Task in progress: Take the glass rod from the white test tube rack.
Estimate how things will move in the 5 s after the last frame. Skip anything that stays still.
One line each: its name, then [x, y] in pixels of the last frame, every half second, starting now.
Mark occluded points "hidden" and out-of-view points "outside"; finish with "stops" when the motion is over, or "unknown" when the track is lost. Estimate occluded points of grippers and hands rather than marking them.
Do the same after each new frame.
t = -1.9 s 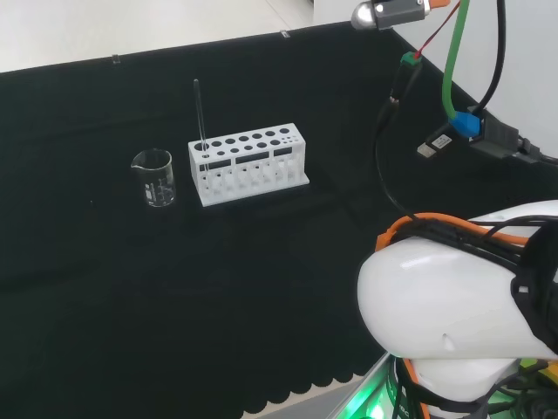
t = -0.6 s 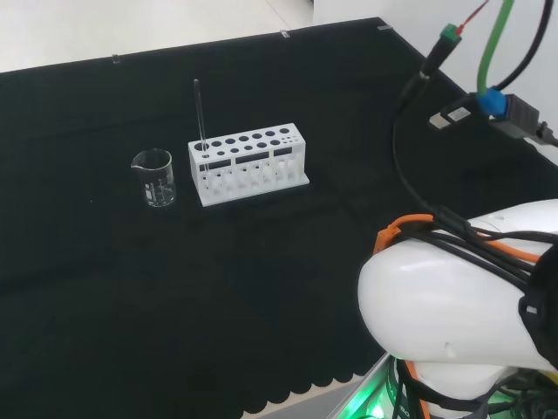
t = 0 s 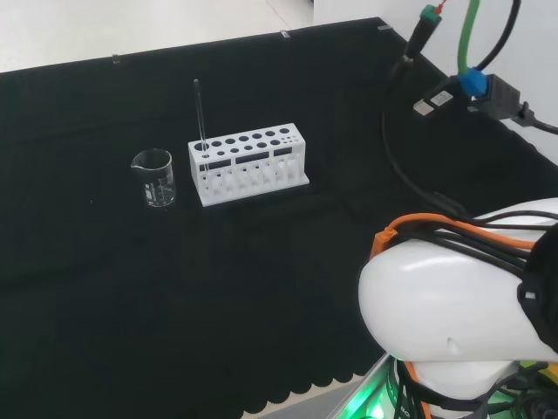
robot's hand: outside outside outside outside outside outside outside [180, 26] [177, 50] [184, 59] [197, 67]

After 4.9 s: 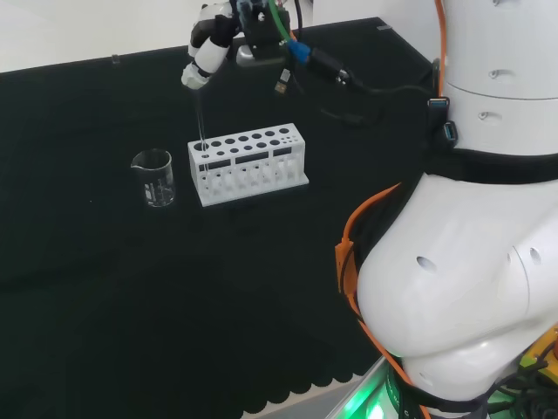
clear glass rod: [202, 134] [202, 134] [202, 134] [202, 134] [203, 134] [204, 134] [203, 134] [203, 134] [202, 131] [202, 125] [203, 115]
robot's hand: [194, 67] [202, 66] [185, 81] [185, 92] [191, 95] [198, 100] [214, 114] [208, 88] [200, 94] [213, 86] [218, 73]

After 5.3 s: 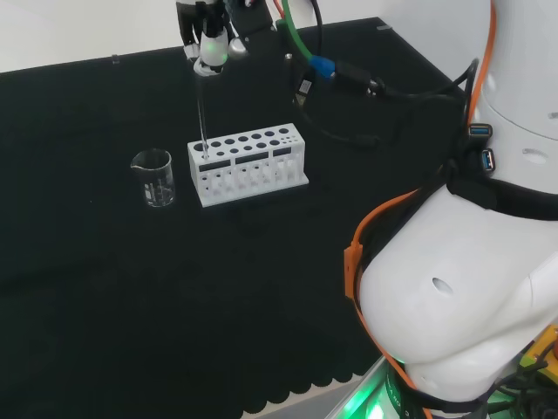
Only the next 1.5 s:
clear glass rod: [201, 106] [205, 98] [191, 96] [182, 100]
robot's hand: [213, 62] [217, 46] [207, 45] [199, 48]

